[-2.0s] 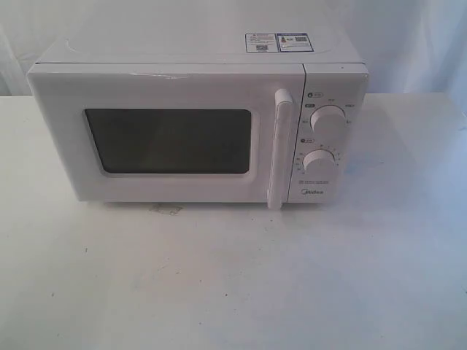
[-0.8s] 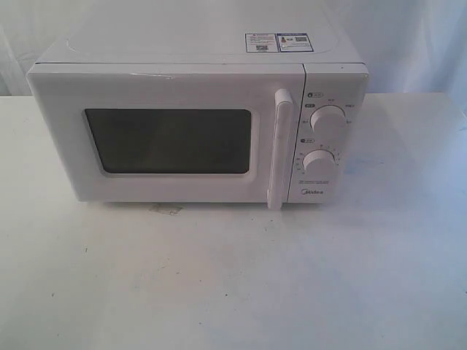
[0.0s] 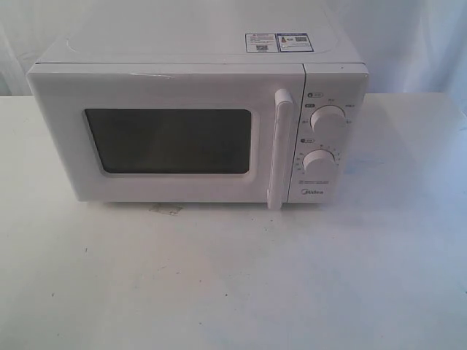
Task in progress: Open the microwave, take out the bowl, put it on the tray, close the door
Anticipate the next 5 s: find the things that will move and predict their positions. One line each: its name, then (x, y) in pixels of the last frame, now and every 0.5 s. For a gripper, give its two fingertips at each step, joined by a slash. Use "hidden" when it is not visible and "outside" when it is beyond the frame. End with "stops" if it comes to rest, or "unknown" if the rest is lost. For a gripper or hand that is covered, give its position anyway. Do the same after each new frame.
robot's right gripper: outside outside outside (379, 140)/(379, 140) (283, 169)/(284, 169) (333, 112)/(333, 112) (293, 137)/(294, 137) (291, 140)/(316, 124) (280, 141)/(303, 111) (281, 149)/(302, 124) (270, 143)/(290, 118)

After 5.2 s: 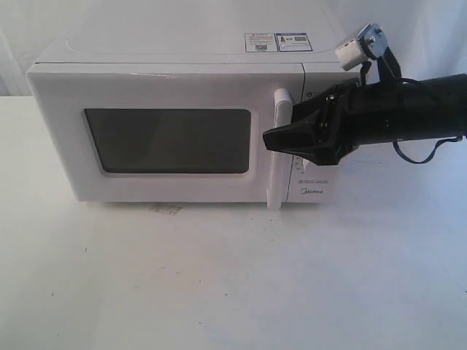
white microwave door: (167, 133) (166, 132) (165, 137) (165, 144) (165, 144) (166, 145) (163, 160) (163, 160) (136, 191) (80, 217) (39, 217)
robot's right gripper: (261, 142)/(280, 119) (249, 146)/(269, 123) (250, 149)/(270, 124) (247, 160)/(248, 153) (248, 161)/(251, 154) (259, 179)/(266, 157) (310, 165)/(323, 152) (307, 120)/(307, 120) (269, 158)/(269, 158) (238, 149)/(238, 149) (186, 172)/(186, 172)

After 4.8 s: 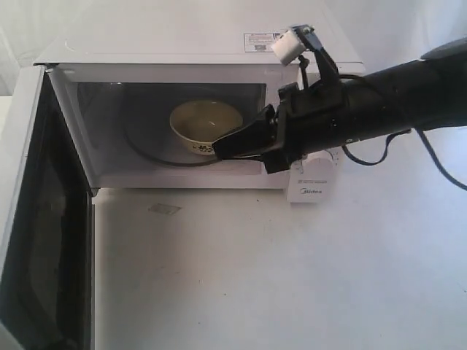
cream bowl: (206, 127) (206, 127) (206, 127) (206, 127) (206, 127) (206, 127) (206, 127) (201, 129) (181, 139) hidden hidden
robot's right gripper: (212, 152)/(212, 152) (199, 165)/(199, 165) (189, 173)/(189, 173) (196, 154)/(196, 153) (197, 181)/(195, 147) (199, 163)/(199, 131) (191, 159)/(193, 128) (194, 146)/(194, 144) (174, 156)/(174, 155) (169, 156)/(169, 155) (167, 169)/(168, 168)

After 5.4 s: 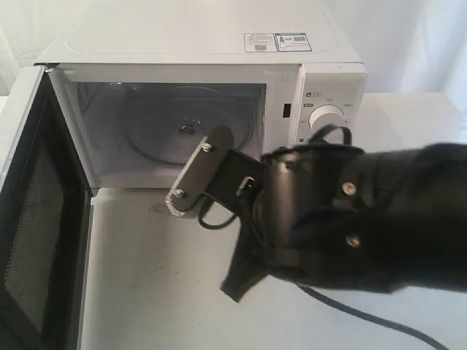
robot's right gripper: (264, 216)/(266, 214) (384, 291)/(385, 290) (376, 325)/(377, 324) (371, 318)/(372, 316) (353, 325)/(373, 302) (344, 321)/(374, 289) (369, 262)/(371, 260) (447, 212)/(447, 212) outside stops

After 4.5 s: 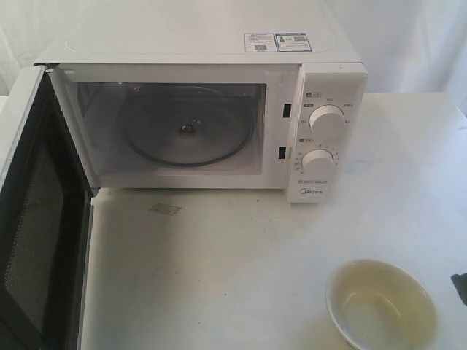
white microwave door: (35, 217) (35, 217) (35, 217) (35, 217) (35, 217) (35, 217) (40, 218) (74, 203) (140, 160) (166, 141) (166, 140)
robot's left gripper: outside outside outside outside outside outside outside (10, 111)/(11, 111) outside outside outside
robot's right gripper: outside outside (463, 211)/(463, 211) (441, 203)/(441, 203) (440, 203)/(440, 203) (455, 230)/(455, 230) (433, 224)/(433, 224) (408, 216)/(408, 216) (264, 195)/(264, 194) (236, 136)/(236, 136) (256, 128)/(256, 128)

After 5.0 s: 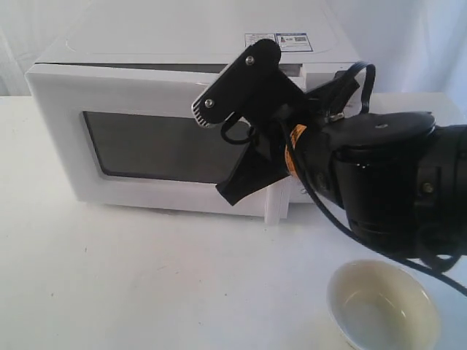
robot's right gripper: (258, 127)/(258, 127) (264, 104)/(265, 104) (254, 107)/(254, 107) (247, 100)/(247, 100) (250, 101)/(250, 101) (255, 96)/(255, 96) (281, 77)/(281, 77) (354, 49)/(354, 49) (362, 46)/(362, 46) stops

